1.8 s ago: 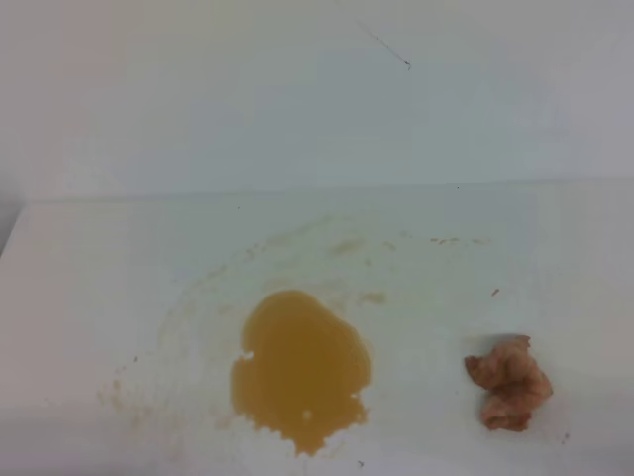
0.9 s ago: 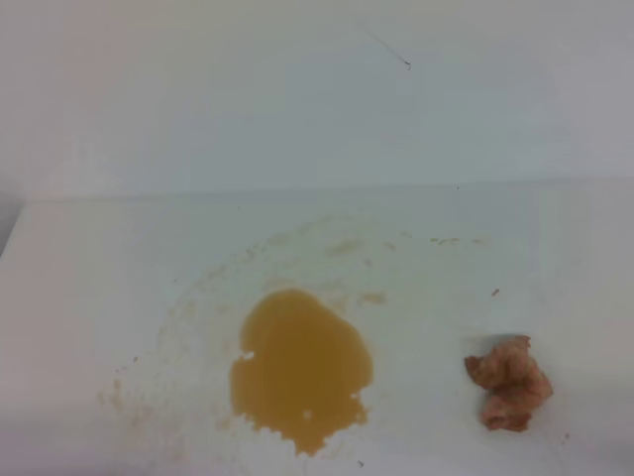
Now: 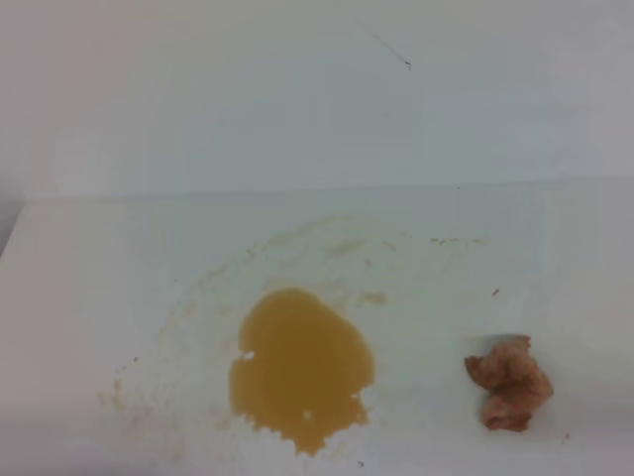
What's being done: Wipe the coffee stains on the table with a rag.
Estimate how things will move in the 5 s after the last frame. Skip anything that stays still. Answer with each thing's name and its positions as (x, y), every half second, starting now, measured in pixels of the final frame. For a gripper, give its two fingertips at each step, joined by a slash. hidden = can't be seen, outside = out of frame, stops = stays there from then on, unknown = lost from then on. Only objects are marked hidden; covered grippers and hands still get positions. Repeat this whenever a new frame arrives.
reddish-brown rag: (510, 383) (510, 383) (510, 383) (510, 383) (510, 383) (510, 383) (510, 383) (505, 388) (380, 401) (316, 429) (310, 418)
robot's right gripper: outside outside outside outside outside (545, 323)/(563, 315) (492, 362)/(559, 333) (509, 367)/(524, 358) (400, 347)/(405, 342) (286, 408)/(291, 401) (283, 395)/(288, 388)

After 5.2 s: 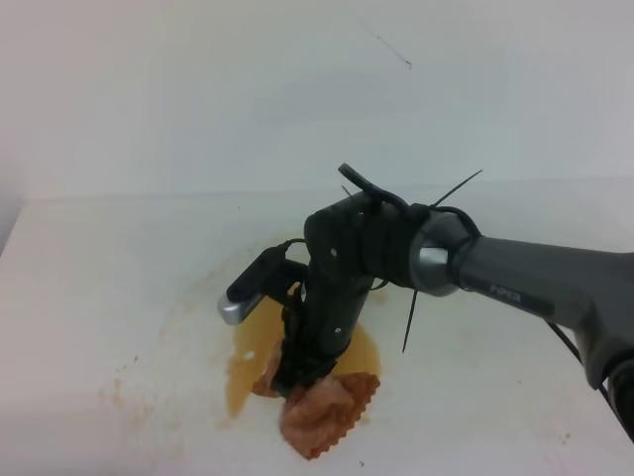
reddish-brown rag: (317, 402) (331, 377) (315, 255) (363, 327) (361, 357) (326, 325) (299, 291) (275, 306) (251, 416) (241, 389) (277, 305)
robot's right gripper: (301, 370)/(305, 364) (312, 321)/(317, 315) (312, 227)/(317, 222) (369, 303)/(375, 299) (372, 344)/(378, 340) (332, 311)/(337, 308) (314, 289)/(320, 286) (233, 262)/(238, 256) (234, 372)/(239, 365) (264, 377)/(269, 371) (302, 311)/(307, 307)

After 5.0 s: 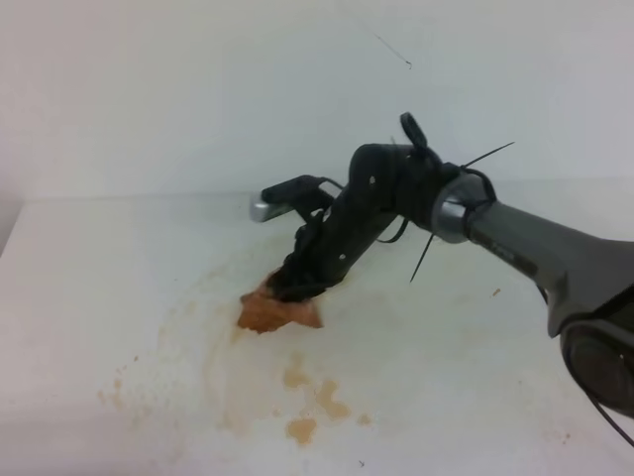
reddish-brown rag: (277, 305) (309, 283) (334, 226) (302, 293) (256, 346) (292, 347) (301, 366) (325, 416) (352, 383) (368, 325) (414, 296)
robot's right gripper: (302, 311)/(307, 307) (314, 241)/(319, 237) (340, 193)/(345, 190) (307, 292)/(312, 289) (272, 365)/(277, 360) (277, 293)/(283, 288) (295, 343)/(300, 338) (309, 443)/(315, 438) (338, 372)/(344, 369) (353, 304)/(359, 301) (422, 253)/(429, 249)

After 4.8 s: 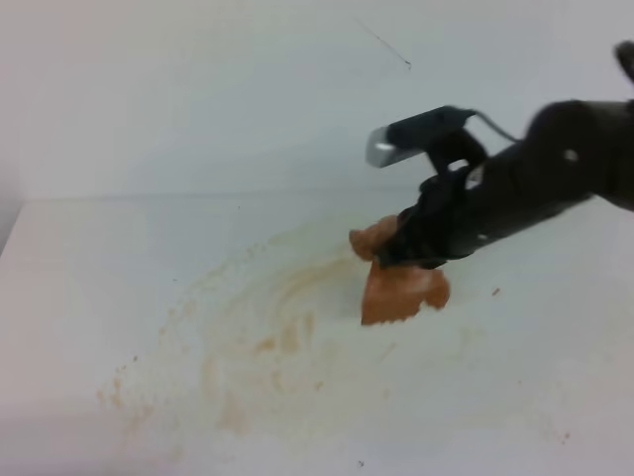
reddish-brown rag: (399, 274) (435, 328) (454, 377) stops
robot's right gripper: (390, 255)/(396, 251) (453, 296)/(465, 289) (436, 291)/(497, 255) (488, 202)/(533, 176) (531, 229)/(574, 198) outside outside outside outside outside outside

